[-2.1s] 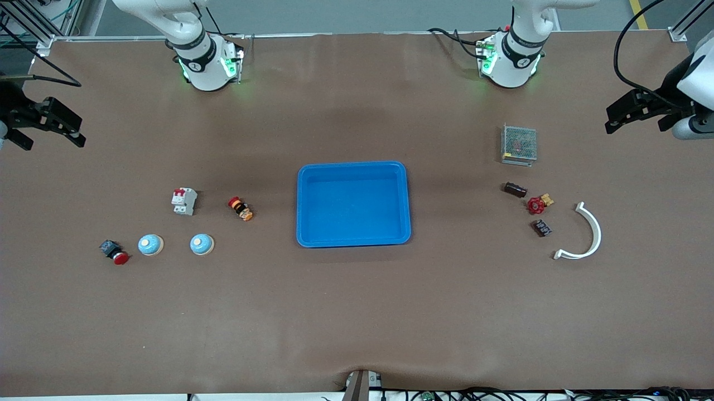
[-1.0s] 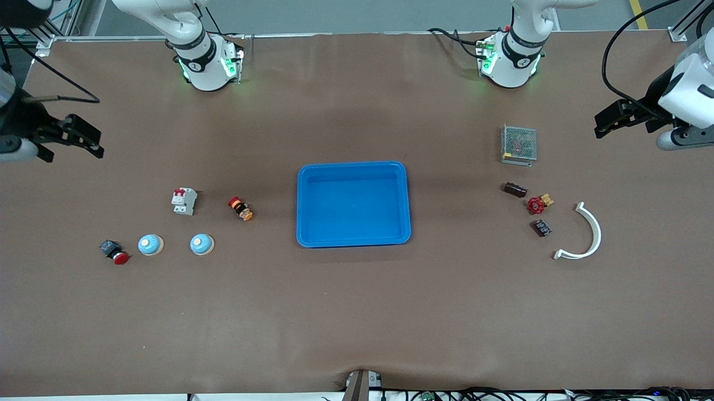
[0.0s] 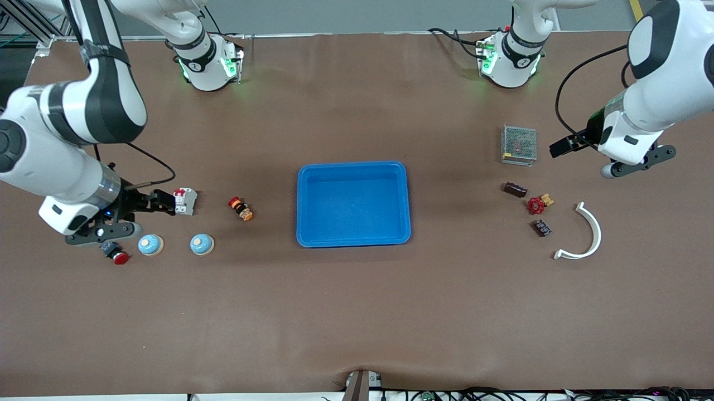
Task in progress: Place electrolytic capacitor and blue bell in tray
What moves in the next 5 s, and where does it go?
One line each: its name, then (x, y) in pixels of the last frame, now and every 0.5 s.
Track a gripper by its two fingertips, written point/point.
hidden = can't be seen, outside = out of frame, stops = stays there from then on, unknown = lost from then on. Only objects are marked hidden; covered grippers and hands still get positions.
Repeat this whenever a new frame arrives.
dark cylindrical capacitor: (514, 189) (514, 189) (514, 189) (514, 189) (514, 190) (514, 190) (514, 191) (505, 192) (480, 191) hidden hidden
robot's left gripper: (553, 154)/(587, 142) (536, 161)/(565, 144) (524, 171)/(543, 150) (514, 182)/(528, 160) (509, 192)/(519, 174) (506, 198)/(514, 181) (507, 198)/(510, 190) (503, 200)/(508, 192) (470, 194)/(475, 186) (430, 194)/(434, 185) (390, 195)/(394, 186)
robot's right gripper: (135, 219)/(173, 212) (160, 233)/(195, 226) (168, 235)/(203, 227) (172, 243)/(206, 235) (176, 253)/(209, 243) (170, 253)/(201, 239) (172, 251)/(200, 235) (181, 250)/(208, 233) (184, 253)/(210, 236) stops

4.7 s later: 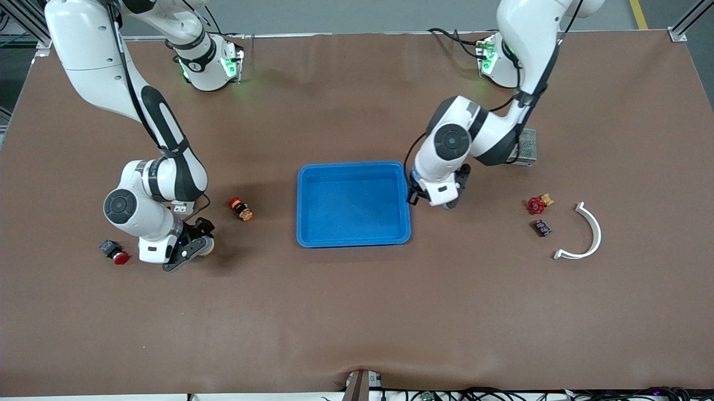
light blue bell: (202, 244) (202, 244) (202, 244) (204, 240) (232, 226) (284, 205) (307, 195) (320, 190) (327, 189) stops
robot's left gripper: (410, 195)/(413, 186) (380, 192)/(384, 184) (379, 188)/(382, 180) (375, 198)/(386, 175) (423, 216)/(435, 187) (487, 222)/(503, 194) (520, 217)/(535, 200) (535, 226)/(548, 212) (532, 235)/(544, 222) (539, 234)/(551, 223) (540, 233)/(548, 226)
robot's right gripper: (185, 255)/(209, 236) (188, 255)/(210, 238) (192, 254)/(208, 241) (191, 247)/(209, 235) (225, 226)/(246, 218) (272, 203)/(293, 200) (293, 196)/(314, 195) (304, 193)/(324, 192) (317, 188)/(336, 187) stops

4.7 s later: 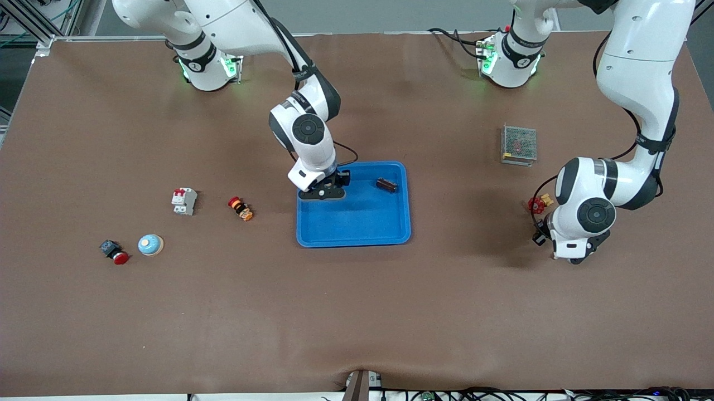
short black capacitor: (541, 227) (539, 230) (534, 232) (512, 232) (490, 232) (463, 226) (437, 221) hidden hidden hidden (386, 214)
robot's left gripper: (540, 233)/(549, 224) (539, 234)/(547, 227) (529, 240)/(536, 232) (509, 241)/(515, 233) (483, 237)/(489, 228) (455, 229)/(460, 220) (430, 223)/(434, 213) (403, 221)/(406, 211) (381, 211)/(385, 202) (384, 215)/(388, 205) (383, 223)/(389, 204)
robot's right gripper: (320, 189)/(339, 188) (320, 188)/(341, 187) (315, 186)/(343, 184) (259, 196)/(290, 189) (192, 221)/(221, 205) (138, 233)/(164, 210) (128, 249)/(152, 224) (125, 252)/(147, 228) (130, 254)/(151, 230) (137, 254)/(157, 231) (139, 255)/(159, 232)

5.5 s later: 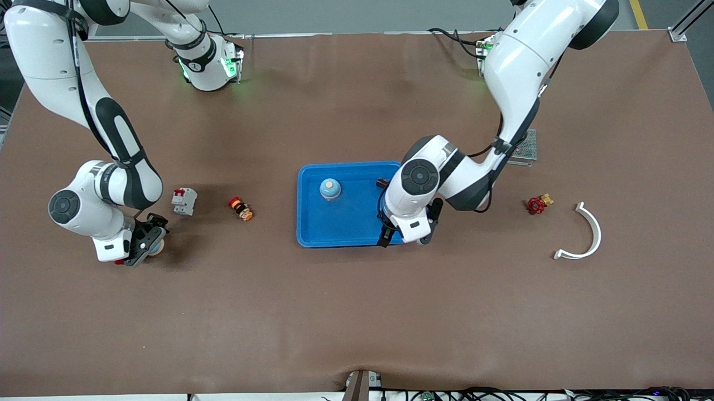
light blue bell: (152, 244) (154, 243) (152, 245) (159, 245) (211, 234) (263, 228) (312, 224) (320, 224) (324, 221) (328, 219) (330, 217)
robot's left gripper: (382, 239)/(393, 211) (405, 235)/(425, 209) (455, 226)/(481, 201) (527, 210)/(563, 193) (571, 191)/(614, 181) (591, 169)/(638, 161) (605, 147)/(654, 143) (597, 127)/(644, 125) (599, 116)/(647, 113) stops
robot's right gripper: (145, 255)/(165, 232) (147, 253)/(162, 237) (145, 255)/(159, 238) (148, 257)/(166, 240) (198, 240)/(222, 231) (252, 227)/(276, 222) (301, 224)/(324, 221) (308, 226)/(330, 223) (311, 223)/(332, 220) (318, 219)/(338, 215) (318, 220)/(338, 217)

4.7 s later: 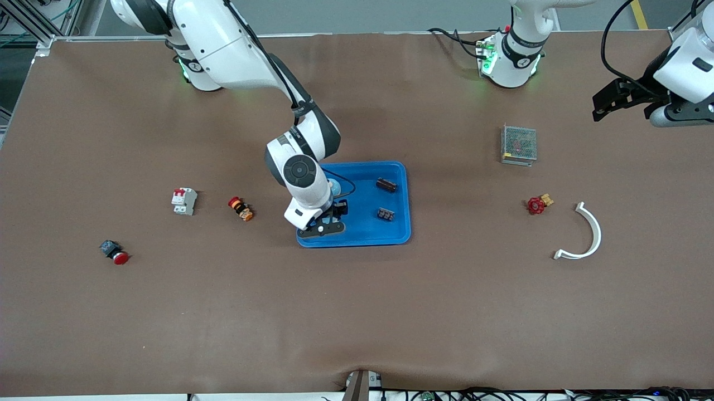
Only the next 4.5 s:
robot's right gripper: (318, 220)/(338, 216) (316, 221)/(339, 217) (309, 212)/(338, 208) (275, 173)/(310, 168) (210, 126)/(251, 120) (96, 127)/(141, 120) (47, 135)/(93, 133) (35, 155)/(82, 153) (30, 162)/(78, 160) (26, 157)/(74, 156)

